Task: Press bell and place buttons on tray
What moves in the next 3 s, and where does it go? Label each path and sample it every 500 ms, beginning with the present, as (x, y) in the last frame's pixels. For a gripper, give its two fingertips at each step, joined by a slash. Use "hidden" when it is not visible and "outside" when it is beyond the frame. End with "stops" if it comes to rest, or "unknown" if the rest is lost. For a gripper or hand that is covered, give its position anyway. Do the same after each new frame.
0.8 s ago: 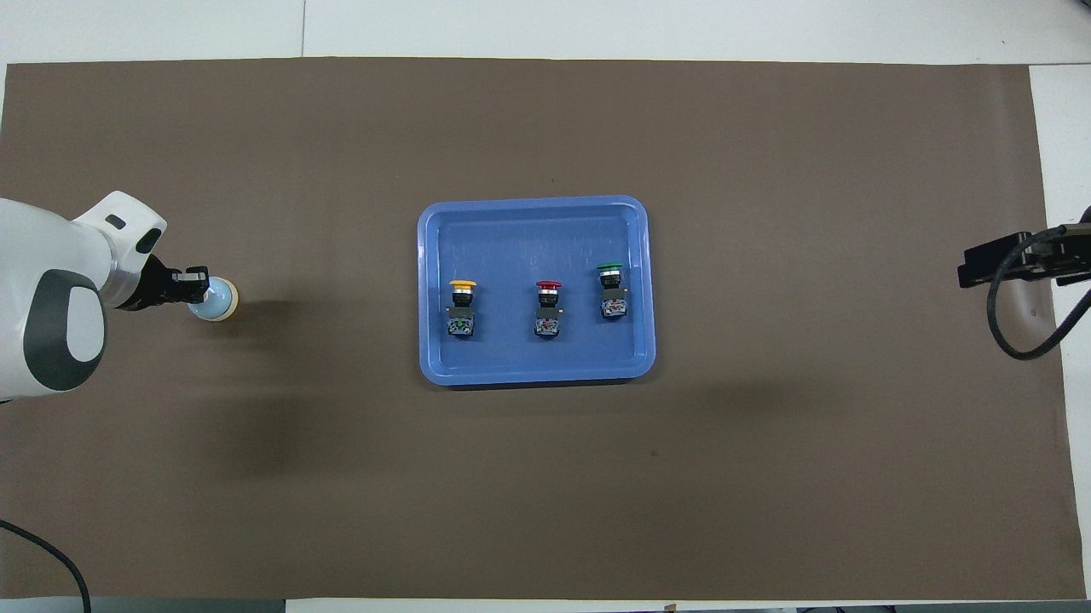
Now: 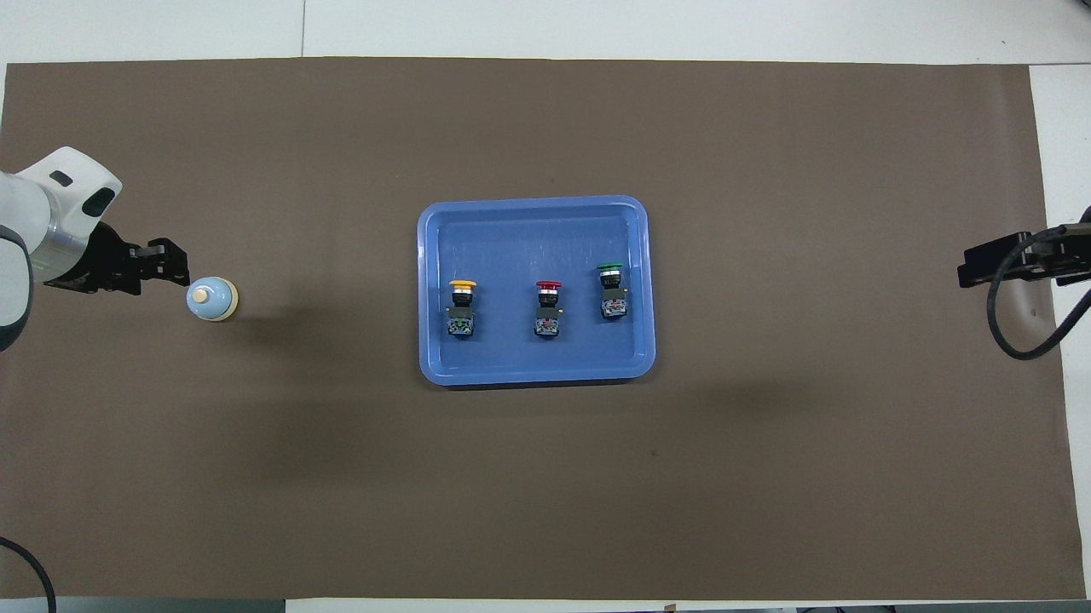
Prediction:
robot's left gripper: (171, 273)/(130, 282) (145, 297)/(65, 313) (142, 318)/(58, 332) (160, 314)/(75, 324) (133, 299)/(44, 307) (131, 292)/(41, 300) (128, 283)/(38, 290)

